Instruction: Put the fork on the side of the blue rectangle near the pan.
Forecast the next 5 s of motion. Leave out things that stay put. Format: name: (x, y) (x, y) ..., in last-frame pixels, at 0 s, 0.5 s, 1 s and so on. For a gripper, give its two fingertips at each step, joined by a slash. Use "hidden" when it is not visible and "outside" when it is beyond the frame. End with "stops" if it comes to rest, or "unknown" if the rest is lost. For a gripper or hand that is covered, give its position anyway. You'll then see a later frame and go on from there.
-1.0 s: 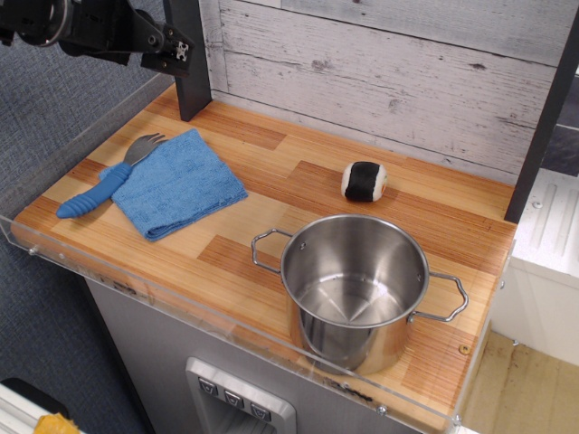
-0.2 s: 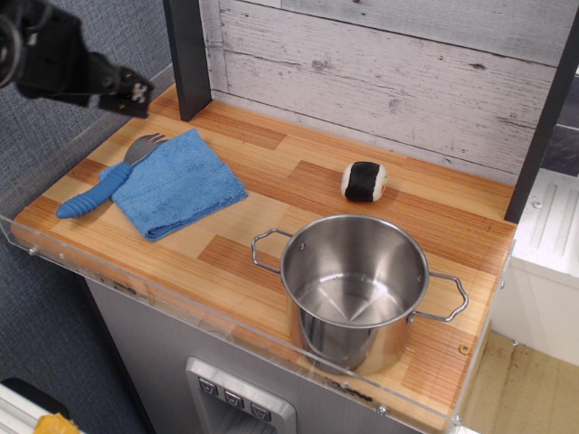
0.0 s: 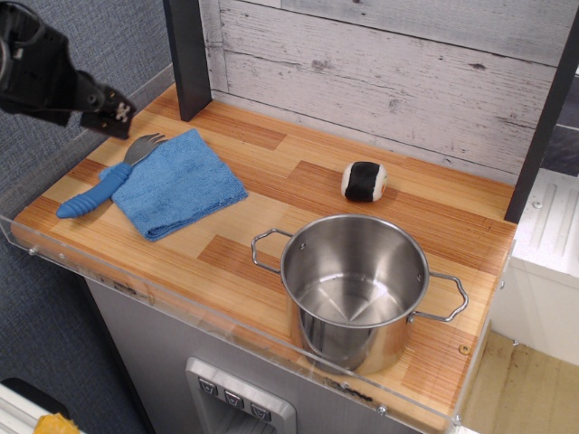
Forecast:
fork with blue handle: (110, 181) (110, 181) (110, 181) (110, 181) (110, 181) (111, 176) (109, 173) (120, 175) (127, 128) (183, 107) (234, 158)
folded blue cloth: (175, 184) (175, 184) (175, 184) (175, 184) (175, 184) (172, 184) (170, 182) (184, 194) stops
black robot gripper: (126, 137)/(133, 111) (82, 198)/(91, 175) (71, 230)/(80, 205) (80, 238)/(89, 213) (95, 231)/(101, 206) (97, 219)/(101, 201) (97, 216)/(100, 200) (95, 217)/(101, 197) (97, 175)/(104, 151) (147, 163)/(155, 136) (196, 212)/(205, 185)

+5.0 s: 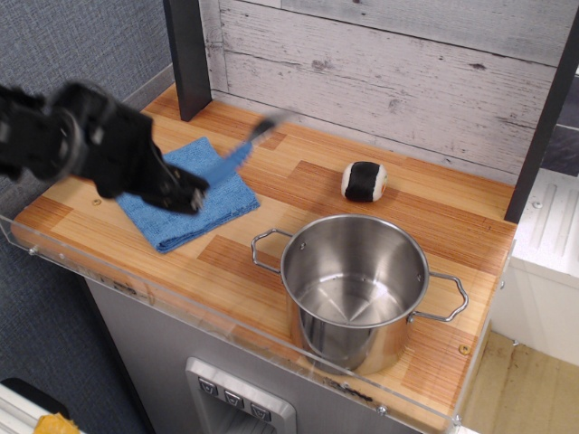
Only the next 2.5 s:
fork with blue handle: (234, 158) (243, 208) (243, 222) stops
black robot gripper: (196, 212)/(205, 185) (207, 259)/(216, 235) (217, 270)/(222, 246) (212, 250)/(218, 224) (207, 229)/(214, 203) (202, 208)/(211, 181)

